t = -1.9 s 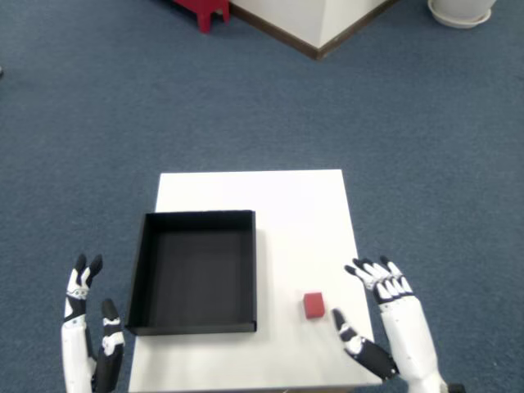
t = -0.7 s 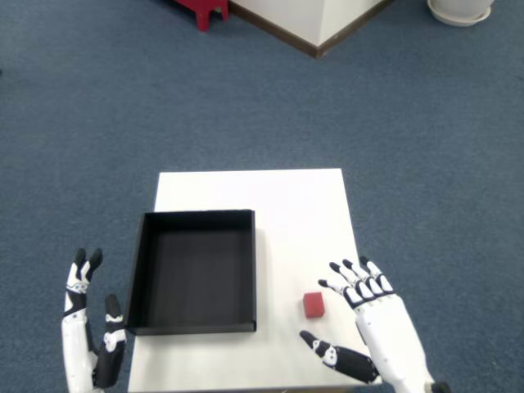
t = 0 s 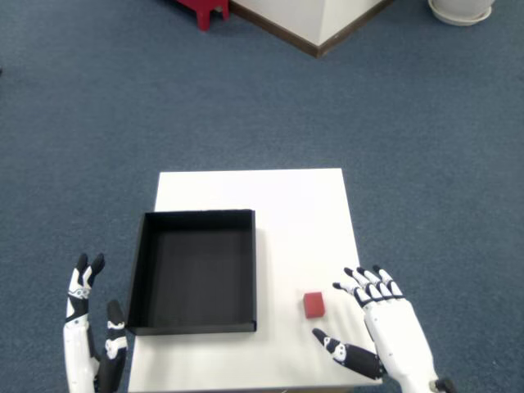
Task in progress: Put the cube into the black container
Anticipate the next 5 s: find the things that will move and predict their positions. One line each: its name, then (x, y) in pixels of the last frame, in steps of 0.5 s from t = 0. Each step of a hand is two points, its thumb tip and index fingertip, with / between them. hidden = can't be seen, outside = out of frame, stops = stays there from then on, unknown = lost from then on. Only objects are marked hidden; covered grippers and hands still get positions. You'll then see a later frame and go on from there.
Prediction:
hand on the left: (113, 302)/(83, 255) (111, 302)/(78, 251) (106, 305)/(72, 252) stops
hand on the right: (314, 331)/(334, 285) (305, 323)/(325, 277) (295, 319)/(314, 273) (299, 321)/(317, 278) (304, 323)/(321, 282) (309, 324)/(324, 286) (305, 322)/(321, 283) (301, 325)/(316, 286) (306, 322)/(319, 284) (310, 326)/(323, 289) (311, 328)/(324, 292)

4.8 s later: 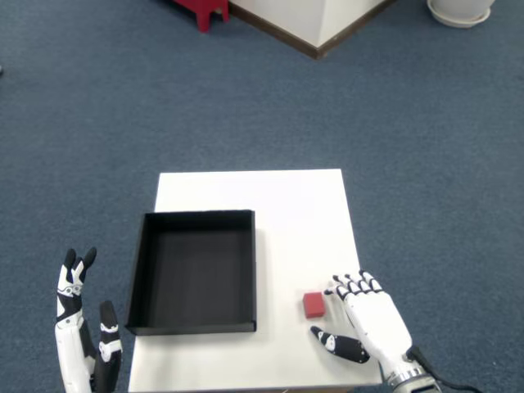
red cube: (314, 305) (314, 305) (314, 305) (314, 306) (315, 307) (316, 305) (316, 303) (315, 300) (301, 292) (286, 281) (271, 270)
hand on the left: (106, 303)/(71, 251) (105, 301)/(68, 248) (105, 299)/(68, 246) (105, 299)/(69, 246) (104, 303)/(68, 251) (104, 303)/(68, 250) (104, 302)/(68, 250) (103, 302)/(67, 249) (98, 304)/(62, 252) (96, 307)/(59, 255) (96, 310)/(59, 260)
hand on the right: (313, 328)/(326, 292) (308, 326)/(320, 291) (305, 323)/(316, 290) (305, 321)/(312, 290) (311, 320)/(317, 294) (314, 318)/(314, 292) (316, 317)/(312, 290) (317, 315)/(309, 287) (304, 308)/(293, 279) (289, 298)/(278, 266) (275, 287)/(263, 254)

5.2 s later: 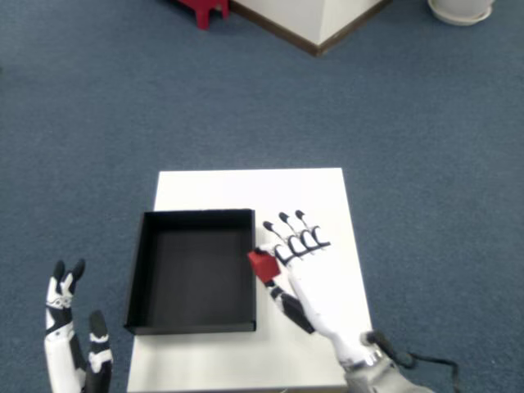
red cube: (264, 265) (237, 251) (215, 246) (210, 253) (213, 260) (230, 273) (237, 273) stops
hand on the left: (97, 313)/(60, 263) (107, 314)/(72, 264) (114, 318)/(79, 269) (118, 318)/(83, 269) (122, 317)/(86, 268) (122, 315)/(87, 265) (118, 312)/(83, 263) (106, 312)/(69, 262) (95, 311)/(56, 262) (91, 312)/(52, 263) (92, 314)/(56, 268)
hand on the right: (268, 282)/(256, 250) (242, 268)/(229, 236) (221, 261)/(206, 232) (217, 267)/(201, 239) (212, 270)/(199, 240) (193, 271)/(192, 227) (207, 267)/(205, 225) (291, 265)/(285, 233) (375, 263)/(364, 240) (418, 266)/(410, 248) (410, 271)/(401, 252)

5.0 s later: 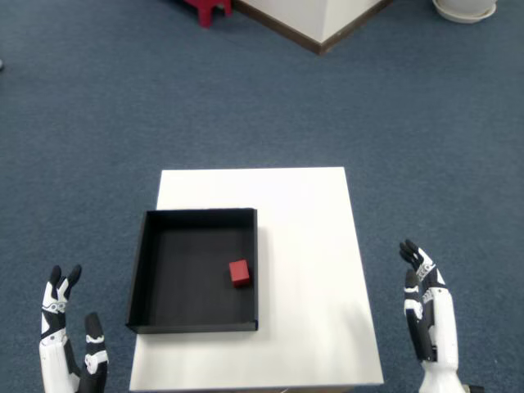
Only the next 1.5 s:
hand on the left: (92, 314)/(56, 268) (93, 314)/(57, 268) (98, 315)/(61, 269) (102, 314)/(63, 269)
hand on the right: (410, 271)/(401, 252) (407, 282)/(394, 260) (404, 288)/(391, 264) (404, 293)/(391, 268)

